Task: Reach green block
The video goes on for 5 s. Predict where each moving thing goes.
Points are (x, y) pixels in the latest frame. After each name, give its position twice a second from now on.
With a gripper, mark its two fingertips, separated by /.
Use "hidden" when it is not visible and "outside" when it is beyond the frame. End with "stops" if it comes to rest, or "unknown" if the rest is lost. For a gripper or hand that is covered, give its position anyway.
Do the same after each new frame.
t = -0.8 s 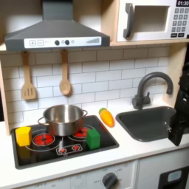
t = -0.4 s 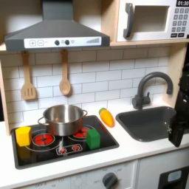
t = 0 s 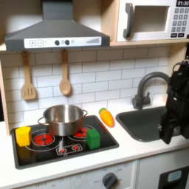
gripper: (167, 140)/(183, 135) (153, 134)/(169, 130) (140, 130)/(157, 127) (128, 126)/(144, 123) (116, 124)/(132, 121) (106, 123)/(121, 119) (98, 124)/(113, 121) (93, 126)/(108, 122) (87, 129)/(101, 126) (85, 130)/(100, 127) (84, 132)/(99, 129)

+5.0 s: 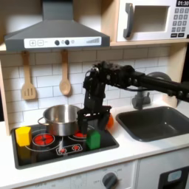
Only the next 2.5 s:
gripper: (84, 132)/(99, 129) (86, 133)/(100, 129) (87, 136)/(102, 133) (88, 140)/(102, 136) (89, 144)/(103, 140) (88, 144)/(102, 140)

